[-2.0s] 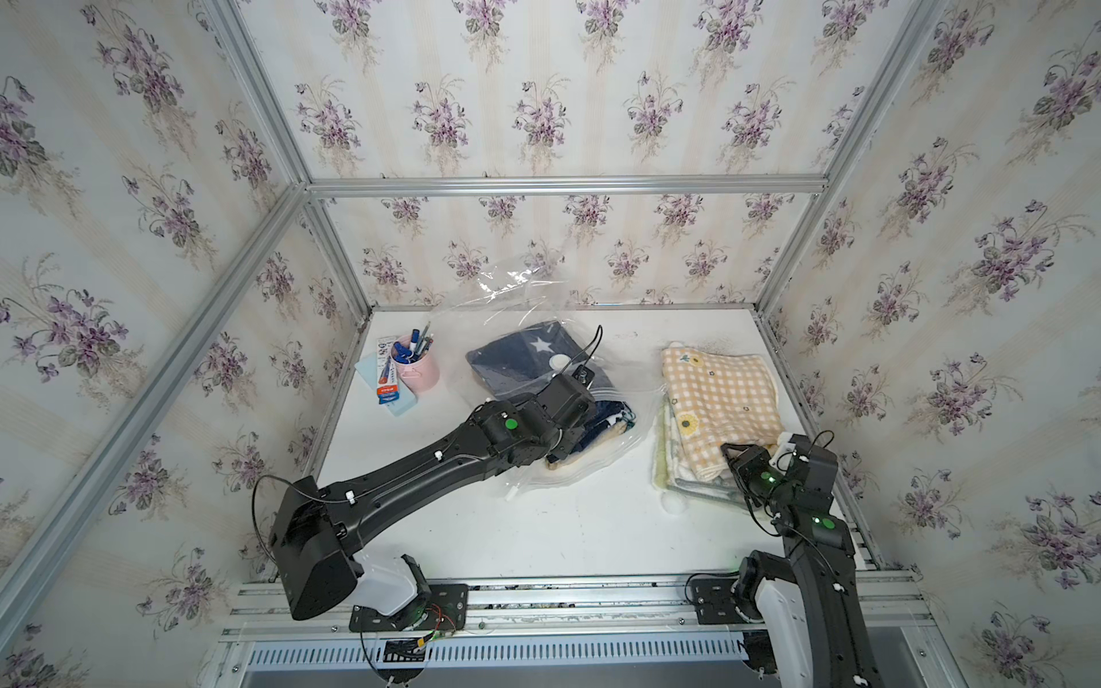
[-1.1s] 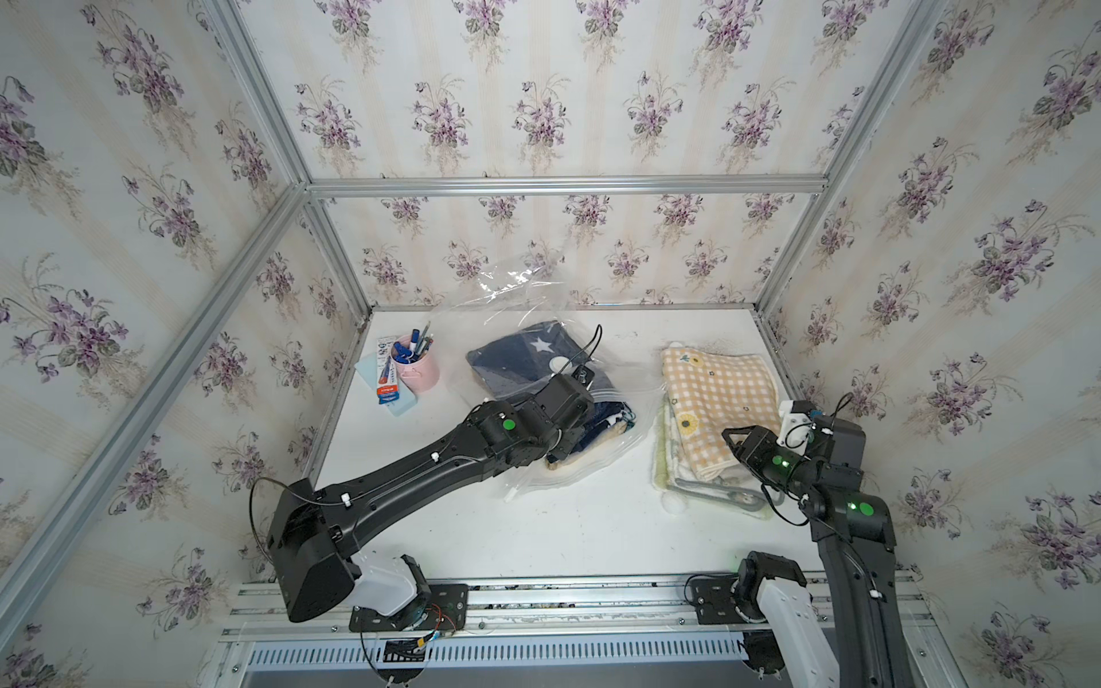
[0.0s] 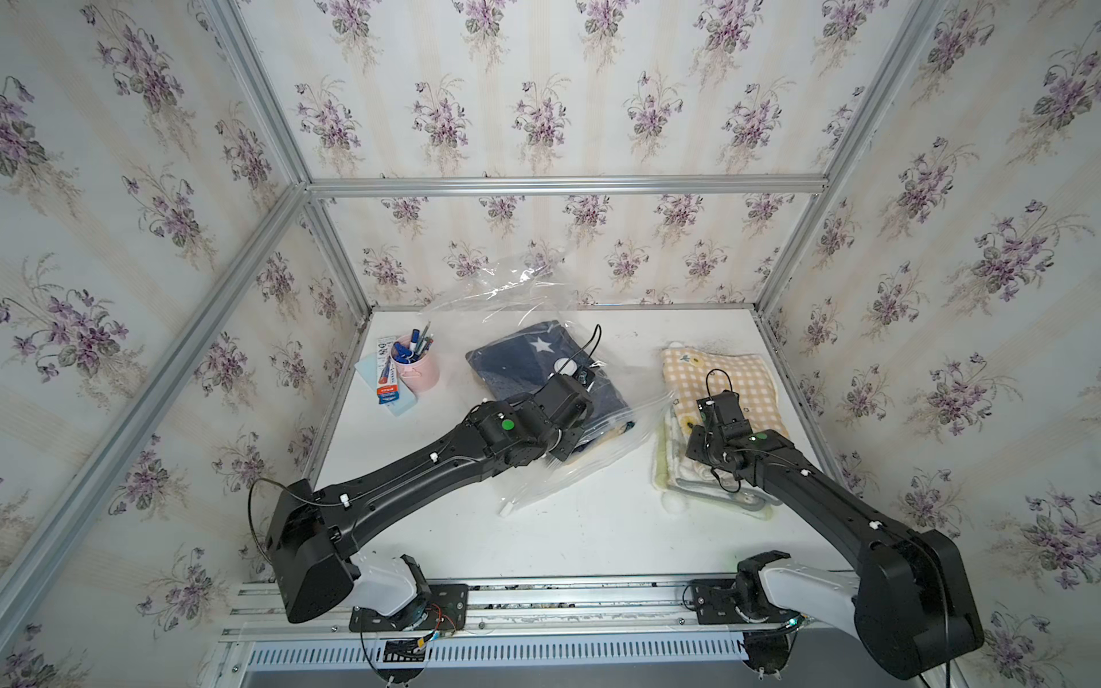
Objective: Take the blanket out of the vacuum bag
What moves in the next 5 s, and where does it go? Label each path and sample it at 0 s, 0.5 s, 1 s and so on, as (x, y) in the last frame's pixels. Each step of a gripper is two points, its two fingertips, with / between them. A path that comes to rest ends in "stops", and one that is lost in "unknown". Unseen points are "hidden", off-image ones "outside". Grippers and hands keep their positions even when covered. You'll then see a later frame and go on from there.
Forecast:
orange checkered blanket: (722, 406) (722, 406) (722, 406) (719, 410) (714, 415) (710, 418) (710, 418) (710, 411) (708, 388) (704, 374) (707, 375)
grey and pale green folded blankets: (716, 439) (716, 439) (716, 439) (714, 439) (711, 439) (709, 439) (709, 438) (709, 432) (710, 409) (709, 396) (710, 396)
robot's left gripper: (561, 417)/(568, 422) (550, 411)/(583, 436) (519, 439)/(562, 464) (530, 454)/(574, 479) (537, 452)/(580, 478) (538, 453)/(581, 480) (539, 457)/(582, 483) (540, 459)/(583, 484) (544, 449)/(588, 475) stops
robot's right gripper: (694, 443)/(716, 450) (686, 446)/(708, 453) (694, 452)/(696, 452) (689, 435)/(690, 435) (667, 459)/(668, 460) (669, 426)/(684, 436) (706, 449)/(720, 464) (709, 458)/(721, 477) (710, 416)/(723, 433) (708, 389)/(721, 402) (713, 389)/(727, 403)

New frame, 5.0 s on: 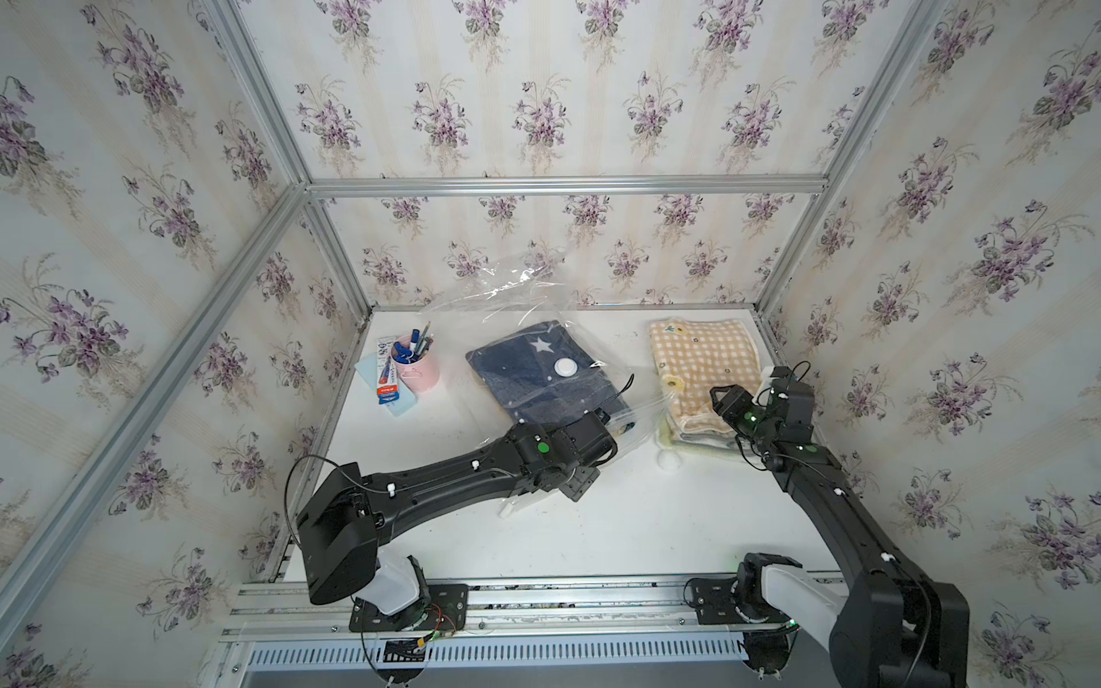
robot's left gripper: (553, 447)/(583, 474) (561, 448)/(573, 459) (566, 435)/(568, 437) (566, 429)/(567, 431) (568, 430)/(570, 431) (565, 429)/(567, 431) (562, 432)/(563, 433) stops
robot's right gripper: (713, 390)/(727, 403) (665, 442)/(667, 444) (645, 454)/(646, 455) (635, 454)/(635, 455) (620, 449)/(621, 455) (597, 436)/(600, 445) (584, 431)/(588, 442) (583, 431)/(588, 443) (582, 434)/(587, 446) (569, 412)/(572, 422) (567, 422)/(571, 432)

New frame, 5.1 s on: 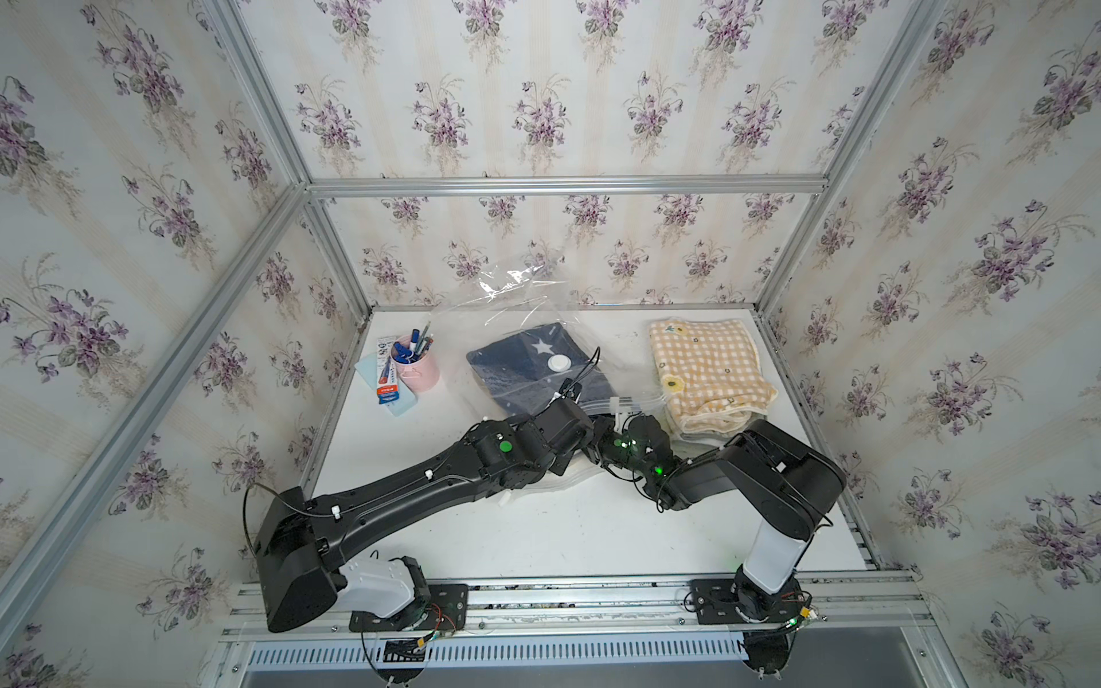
navy star-patterned blanket: (549, 389) (549, 389) (549, 389) (549, 389) (549, 389) (547, 387) (542, 383) (542, 382) (545, 386) (557, 402) (569, 423)
robot's right gripper: (566, 422)/(570, 433) (558, 414)/(563, 427) (553, 401)/(553, 402) (557, 414)/(560, 422) (562, 424)/(568, 437) (563, 426)/(570, 440) (544, 409)/(547, 414) (542, 399)/(543, 400) (555, 409)/(555, 410) (572, 412)/(572, 413) (580, 436)/(584, 446)

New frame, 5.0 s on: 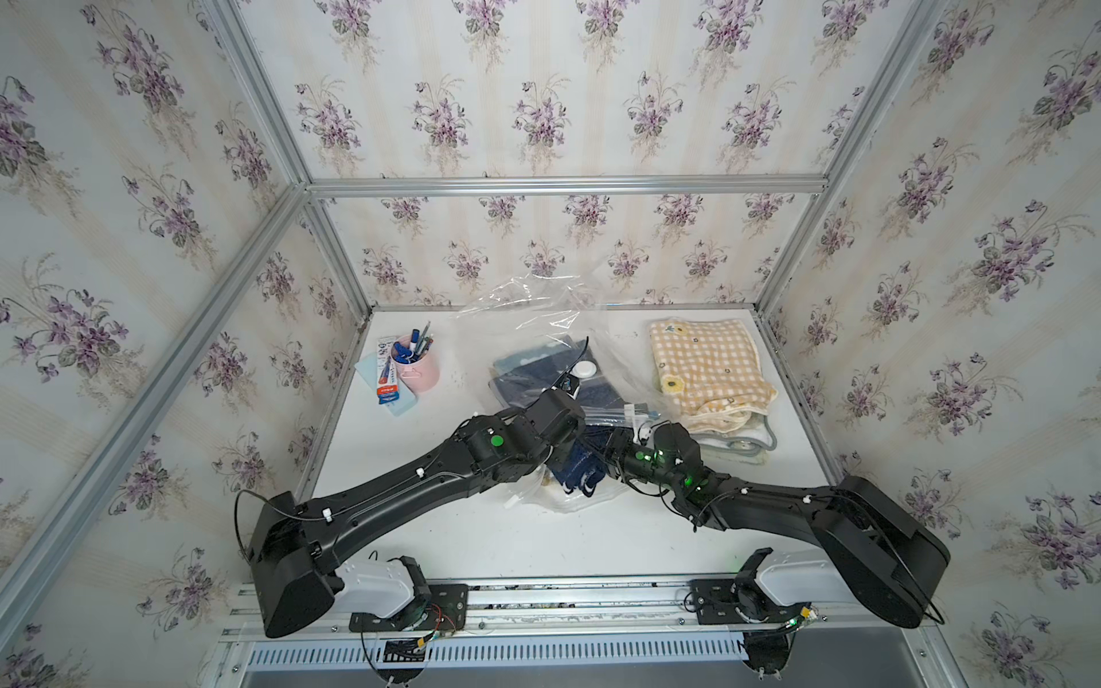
navy star-patterned blanket: (569, 423) (585, 431) (590, 434) (590, 435) (588, 435) (590, 438) (602, 459) (622, 442) (645, 383) (676, 339) (725, 346)
robot's left gripper: (555, 428)/(557, 428) (561, 433)/(563, 433) (564, 438)/(566, 439) (565, 442)/(567, 443) (568, 438)/(570, 439) (569, 430)/(571, 431) (573, 428)/(575, 429) (568, 422)/(569, 423) (558, 424)/(560, 425) (550, 432)/(552, 433) (531, 431)/(532, 431)
robot's right gripper: (580, 436)/(584, 446) (600, 456)/(607, 470) (608, 468)/(618, 488) (596, 462)/(606, 484) (594, 452)/(599, 465) (591, 446)/(592, 447) (601, 468)/(601, 469) (608, 447)/(608, 447) (641, 365)/(642, 365) (702, 266)/(702, 267) (743, 304)/(743, 304)

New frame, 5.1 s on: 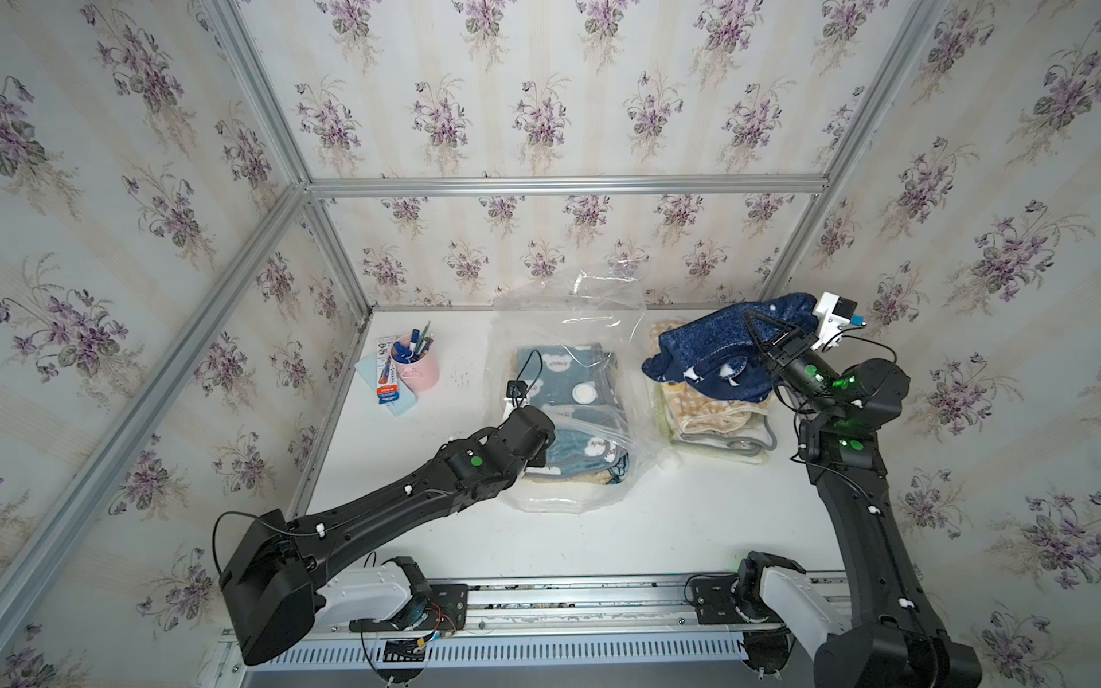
navy star-patterned blanket: (731, 347) (731, 312) (715, 338) (707, 366) (707, 372) stops
robot's right gripper: (743, 312)/(743, 313) (738, 289)/(738, 290) (712, 395)/(712, 396) (728, 368)/(727, 369) (735, 401)/(737, 426) (734, 426)/(742, 444) (695, 432)/(705, 442) (706, 424)/(713, 430) (702, 398)/(703, 398) (694, 400)/(702, 412) (740, 420)/(751, 441)

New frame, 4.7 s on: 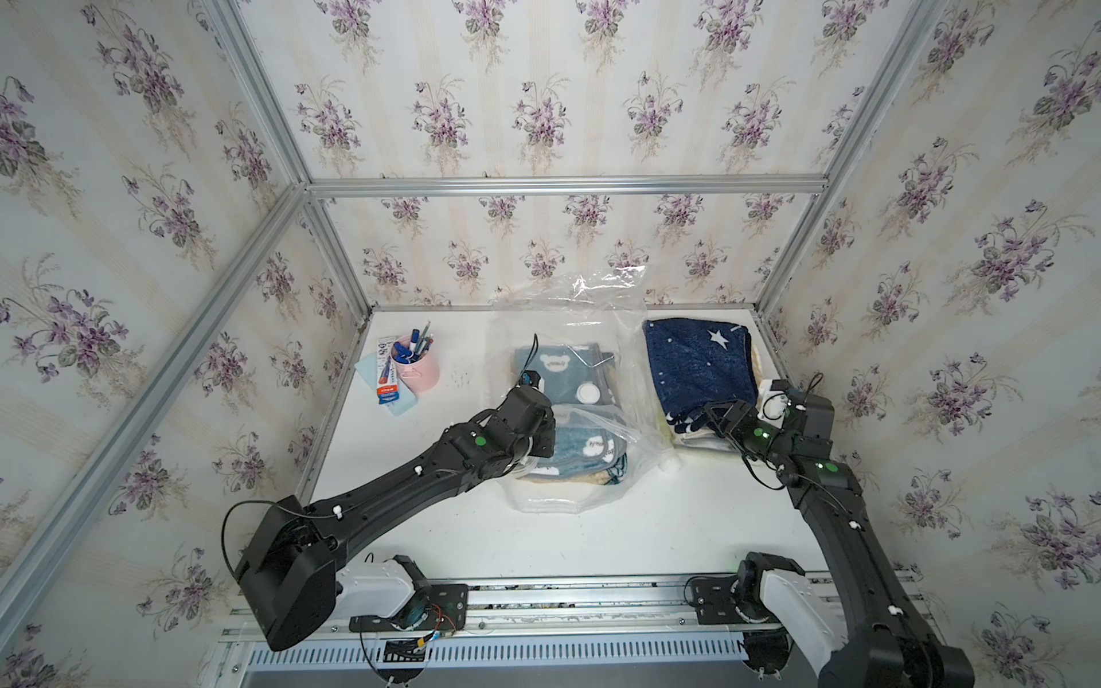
robot's left gripper: (545, 427)/(546, 427) (546, 432)/(547, 432) (544, 435)/(546, 435) (544, 436)/(546, 436) (542, 435)/(544, 435) (541, 433)/(543, 433) (540, 433)/(542, 433) (540, 434)/(541, 435) (536, 439)/(538, 439) (535, 441)/(537, 442) (534, 449)/(536, 449)
robot's right gripper: (707, 406)/(719, 420) (730, 419)/(737, 446) (731, 422)/(728, 450) (736, 416)/(733, 435) (728, 415)/(728, 418) (746, 392)/(746, 394) (760, 416)/(760, 418) (764, 421)/(769, 437) (767, 412)/(774, 431) (743, 381)/(752, 394) (650, 391)/(664, 399)

